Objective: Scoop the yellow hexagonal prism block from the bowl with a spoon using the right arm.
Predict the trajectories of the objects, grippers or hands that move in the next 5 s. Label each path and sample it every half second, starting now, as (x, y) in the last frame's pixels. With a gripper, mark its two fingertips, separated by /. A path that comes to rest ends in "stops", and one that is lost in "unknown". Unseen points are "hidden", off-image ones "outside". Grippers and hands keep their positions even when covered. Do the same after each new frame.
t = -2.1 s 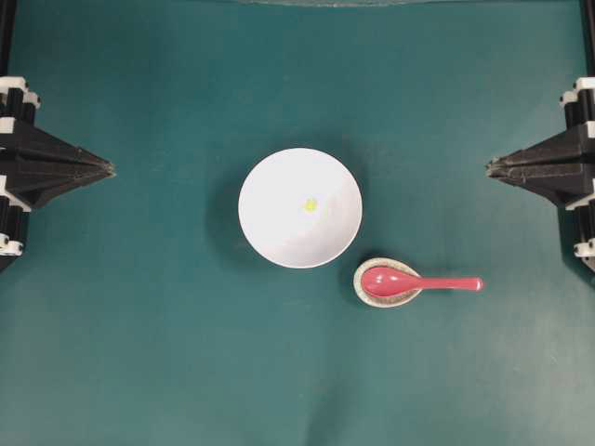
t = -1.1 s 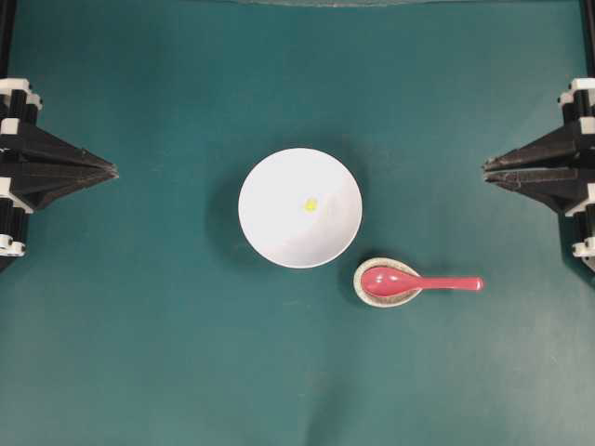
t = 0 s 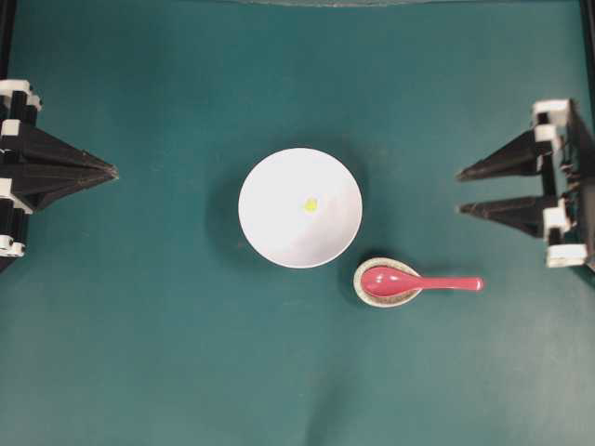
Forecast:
robot's right gripper: (469, 221)/(464, 163) (453, 265)/(445, 212) (441, 292)/(434, 242) (435, 302)/(432, 254) (436, 305)/(433, 258) (440, 304)/(436, 257) (440, 305)/(435, 257) (440, 305)/(436, 258) (441, 305)/(436, 258) (440, 302)/(436, 261) (440, 299)/(437, 265)

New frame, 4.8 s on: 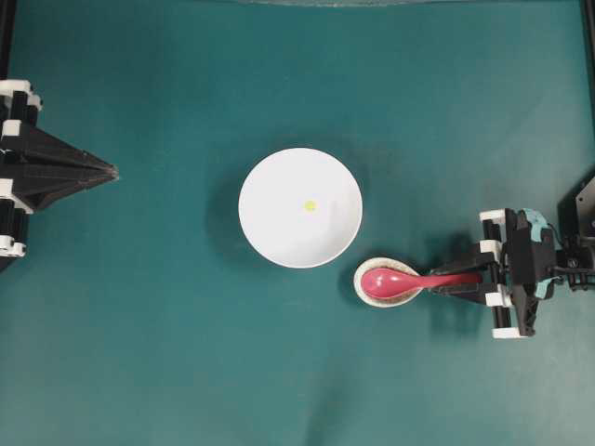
red spoon: (414, 282) (414, 282) (413, 283) (410, 279) (398, 247) (386, 210) (388, 192) (364, 188) (352, 192) (351, 197) (334, 194)
yellow hexagonal block: (311, 205) (311, 205) (311, 205) (311, 205) (311, 205) (311, 205) (311, 205) (311, 205) (311, 205) (311, 205) (293, 209)
robot's right gripper: (440, 298)/(437, 265) (440, 298)/(437, 265) (440, 298)/(436, 268) (440, 300)/(436, 269) (431, 276)/(427, 243) (419, 224)/(418, 191) (427, 199)/(425, 167) (391, 195)/(390, 164) (374, 198)/(373, 168) (373, 204)/(373, 175) (356, 203)/(357, 175)

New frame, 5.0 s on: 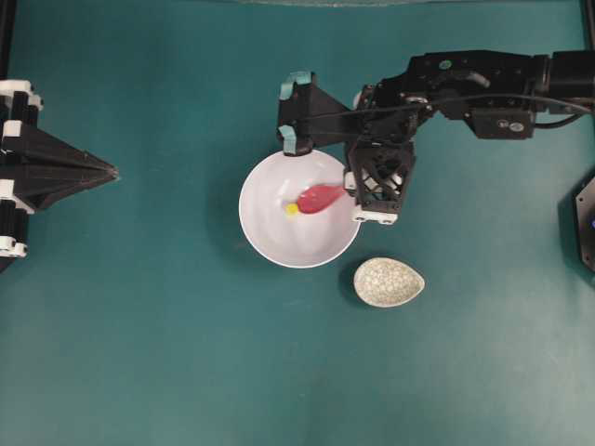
red spoon: (333, 194) (322, 190) (311, 185) (345, 214) (332, 216) (325, 214) (303, 205) (289, 199) (293, 188) (346, 200) (363, 209)
yellow hexagonal block: (292, 209) (289, 215) (286, 220) (287, 220) (287, 220) (285, 217) (270, 199) (260, 186) (293, 214) (310, 222) (310, 222)
robot's right gripper: (355, 203)/(355, 175) (330, 202)/(331, 173) (338, 193)/(337, 163) (365, 216)/(363, 186) (352, 220)/(350, 191) (344, 218)/(343, 190) (325, 213)/(326, 185) (312, 207)/(314, 178) (316, 197)/(320, 167) (371, 208)/(372, 177) (386, 215)/(389, 184)

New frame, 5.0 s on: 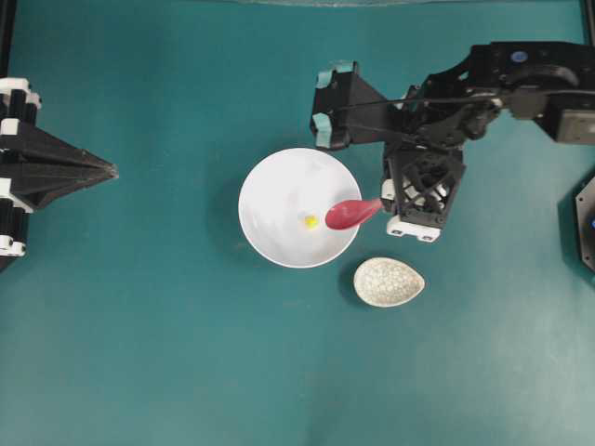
red spoon: (363, 209) (356, 210) (353, 213) (347, 213) (333, 215) (333, 215) (309, 208) (285, 200) (284, 199) (284, 200) (273, 198)
yellow hexagonal block: (311, 222) (311, 222) (311, 222) (309, 221) (307, 220) (303, 217) (277, 209) (250, 200) (246, 197) (244, 198) (234, 196)
white bowl: (300, 208) (300, 208) (300, 208) (300, 208) (300, 208) (300, 208) (295, 206) (289, 204) (283, 199) stops
robot's right gripper: (386, 215)/(389, 185) (376, 217)/(381, 188) (376, 220)/(380, 191) (372, 221)/(376, 193) (364, 221)/(369, 193) (354, 223)/(359, 195) (329, 208)/(334, 180) (303, 206)/(307, 178) (303, 209)/(307, 180) (303, 210)/(307, 182) (293, 209)/(298, 180)

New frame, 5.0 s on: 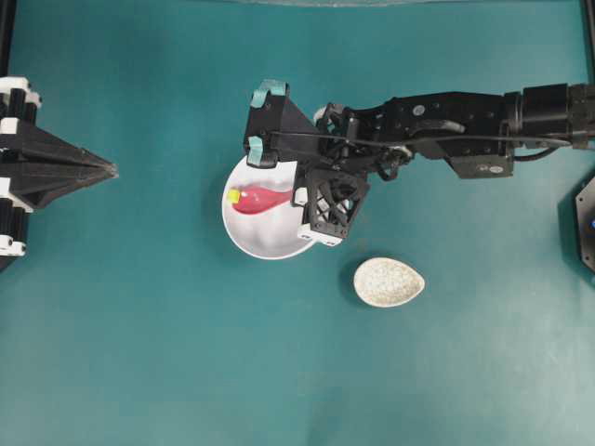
red spoon: (272, 198) (272, 198) (274, 197) (280, 194) (293, 196) (310, 194) (329, 190) (328, 190) (328, 190) (327, 188) (324, 186)
yellow hexagonal block: (233, 196) (233, 197) (237, 196) (248, 193) (263, 195) (281, 193) (301, 189) (300, 188) (300, 187) (299, 185) (296, 183)
white bowl: (280, 201) (280, 201) (283, 201) (290, 202) (299, 202) stops
robot's right gripper: (293, 209)/(297, 180) (293, 210)/(297, 181) (294, 210)/(298, 181) (302, 206)/(306, 177) (316, 211)/(321, 181) (336, 209)/(340, 180) (358, 208)/(362, 178) (358, 207)/(362, 177) (357, 206)/(362, 177) (358, 206)/(362, 176) (354, 203)/(358, 173)

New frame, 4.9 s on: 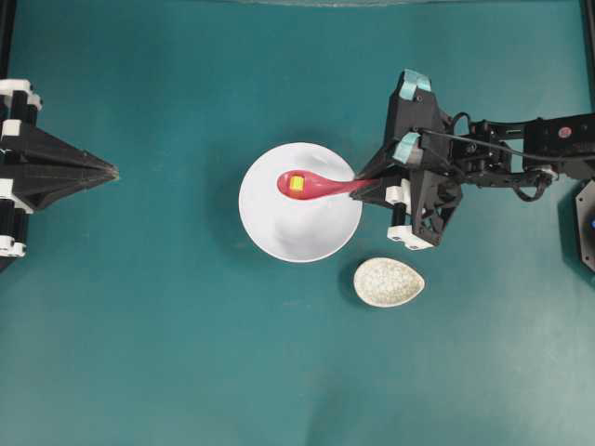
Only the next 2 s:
red spoon: (324, 187) (323, 185) (324, 181) (325, 178) (326, 174)
yellow hexagonal block: (297, 183) (295, 181) (295, 178) (295, 174) (295, 171)
robot's right gripper: (355, 204)/(359, 173) (353, 203)/(357, 172) (356, 195)/(360, 164) stops

